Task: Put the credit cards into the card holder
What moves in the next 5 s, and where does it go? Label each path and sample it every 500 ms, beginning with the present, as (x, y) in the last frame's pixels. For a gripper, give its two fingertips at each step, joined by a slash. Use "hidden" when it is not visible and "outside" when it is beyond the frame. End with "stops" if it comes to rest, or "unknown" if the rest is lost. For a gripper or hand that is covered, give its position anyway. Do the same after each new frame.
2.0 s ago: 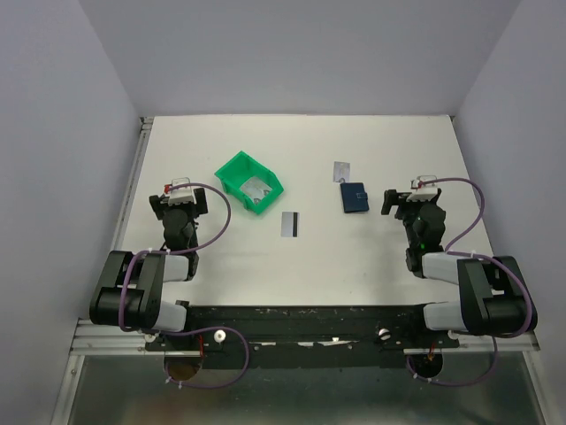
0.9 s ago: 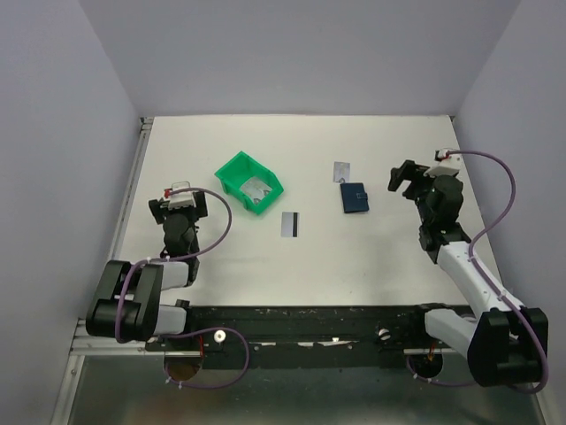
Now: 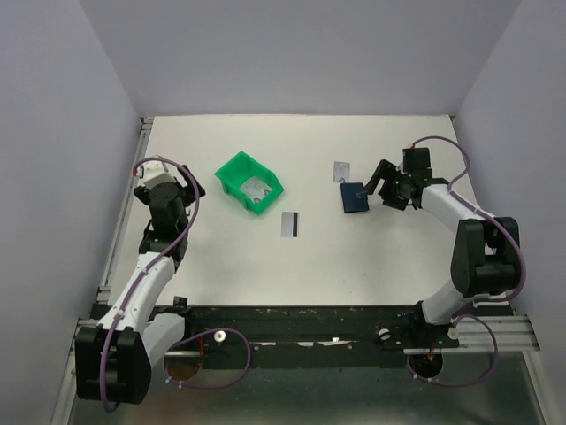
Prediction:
dark blue card holder: (355, 197) (355, 197) (353, 197) (347, 190) (347, 213) (348, 235) (344, 257) (331, 251) (332, 238) (328, 241) (326, 239)
robot's left gripper: (164, 187)/(190, 175) (181, 190)/(207, 179) (176, 187)/(203, 176) (197, 190)/(222, 183) (224, 192)/(245, 191) (243, 214)/(261, 214) (278, 228)/(295, 230) (298, 217)/(316, 218) (302, 228)/(321, 218) (307, 233)/(326, 218) (309, 236)/(326, 217)
robot's right gripper: (363, 192)/(383, 202) (360, 196)/(376, 206) (358, 201)/(367, 208) (358, 199)/(358, 199) (357, 209)/(357, 209) (367, 253)/(367, 253) (353, 262)/(353, 262) (342, 262)/(342, 262) (346, 247)/(346, 247) stops

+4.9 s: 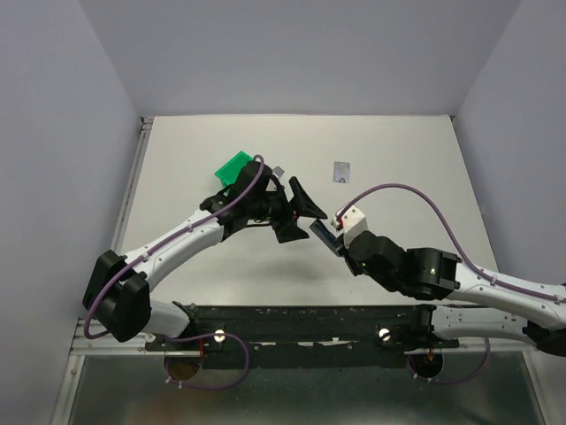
dark blue card holder: (327, 238) (320, 240) (318, 239) (299, 218) (304, 199) (304, 199) (305, 200) (311, 202) (309, 225) (310, 244) (309, 239)
robot's left gripper: (309, 235)/(326, 216) (314, 237)/(326, 222) (319, 232)/(319, 232) (292, 212)/(292, 212) (294, 195)/(294, 195) (293, 195)/(293, 195) (295, 198)/(295, 198) (285, 200)/(284, 198) (283, 203)/(291, 209) (290, 217)/(294, 226) (298, 237)/(300, 247)
robot's right gripper: (343, 246)/(343, 246) (336, 249)/(336, 249) (326, 257)/(342, 242) (325, 248)/(349, 238) (323, 220)/(339, 224) (308, 217)/(315, 219) (313, 205)/(313, 205) (325, 203)/(325, 203) (321, 231)/(321, 231) (322, 242)/(322, 242) (321, 239)/(321, 239)

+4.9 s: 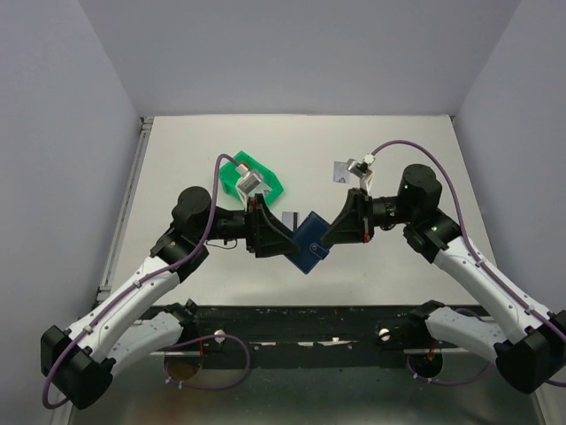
dark blue card holder: (310, 242) (307, 230) (304, 217) (304, 214) (308, 215) (309, 215) (308, 214) (307, 212) (309, 213) (310, 213) (308, 225)
robot's left gripper: (298, 236)/(299, 246) (302, 244)/(302, 244) (292, 221)/(292, 221) (302, 225)/(302, 225) (305, 220)/(305, 220) (307, 222)/(307, 222) (305, 223)/(305, 223) (302, 219)/(302, 219) (304, 221)/(304, 221) (306, 221)/(306, 221) (303, 232)/(303, 232)
robot's right gripper: (321, 239)/(321, 239) (322, 242)/(320, 236) (317, 222)/(327, 218) (315, 214)/(322, 216) (312, 218)/(319, 220) (310, 219)/(316, 221) (327, 224)/(336, 226) (331, 220)/(344, 220) (314, 218)/(325, 220) (316, 220)/(320, 221) (321, 229)/(321, 229)

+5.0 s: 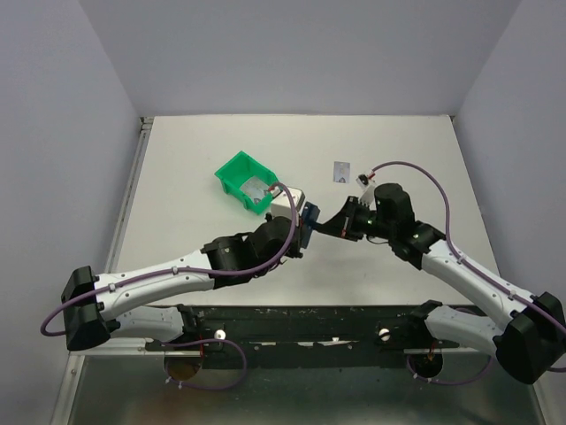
dark blue card holder: (308, 225) (314, 244) (316, 243) (319, 242) (318, 241) (317, 242) (317, 247) (322, 253) (330, 257) (336, 257) (338, 255)
robot's left gripper: (303, 232)/(303, 232) (285, 242)/(299, 243) (284, 246)/(300, 247) (289, 236)/(305, 239) (299, 225)/(313, 233) (300, 230)/(311, 237) (310, 230)/(319, 235) (315, 241)/(322, 245) (329, 250)/(335, 254) (344, 255)/(350, 259) (344, 254)/(350, 258)
robot's right gripper: (321, 228)/(321, 228) (330, 247)/(330, 247) (329, 249)/(329, 249) (329, 249)/(329, 249) (330, 249)/(330, 249) (330, 249)/(330, 249) (332, 250)/(332, 250) (334, 256)/(334, 256) (339, 264)/(342, 265) (339, 268)/(350, 273) (343, 266)/(352, 271)

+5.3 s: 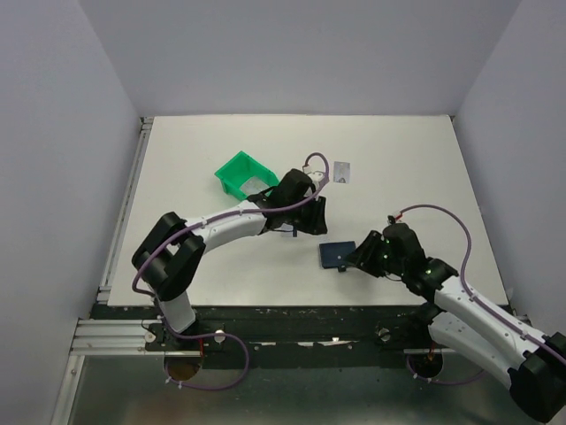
dark blue card holder: (338, 255) (338, 255) (338, 256) (337, 259) (335, 261) (336, 260) (335, 261) (333, 263) (330, 263) stops
robot's left gripper: (320, 229)/(327, 231) (323, 227)/(331, 229) (318, 240)/(323, 241) (318, 251)/(323, 253) (316, 258)/(321, 260) (316, 258)/(321, 260) (316, 257)/(321, 258) (317, 257)/(321, 259) (315, 257)/(320, 258) (314, 256)/(319, 258) (309, 249)/(314, 250)
robot's right gripper: (346, 257)/(353, 262) (352, 257)/(357, 261) (359, 265)/(362, 267) (355, 261)/(356, 262) (350, 251)/(352, 251) (342, 250)/(343, 251) (327, 247)/(328, 248) (323, 252)/(324, 252) (320, 259)/(320, 259) stops

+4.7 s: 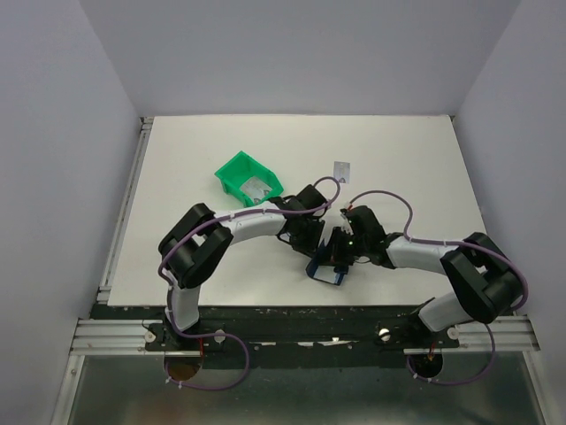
dark blue card holder: (327, 264) (325, 262) (324, 261) (327, 261) (322, 257) (322, 256) (322, 254) (324, 253) stops
robot's left gripper: (312, 256)/(317, 257) (307, 240)/(312, 241) (317, 252)/(322, 254) (315, 258)/(320, 259) (313, 259)/(317, 261) (315, 260)/(320, 261) (316, 260)/(321, 261) (324, 263)/(329, 264) (332, 271)/(336, 273) (330, 270)/(334, 271) (329, 267)/(334, 268)
robot's right gripper: (317, 262)/(318, 262) (318, 258)/(319, 258) (318, 257)/(319, 257) (326, 256)/(328, 257) (337, 262)/(339, 263) (341, 268)/(345, 269) (342, 271)/(347, 273) (340, 267)/(345, 269) (341, 263)/(346, 265) (343, 260)/(348, 261) (350, 257)/(355, 259)

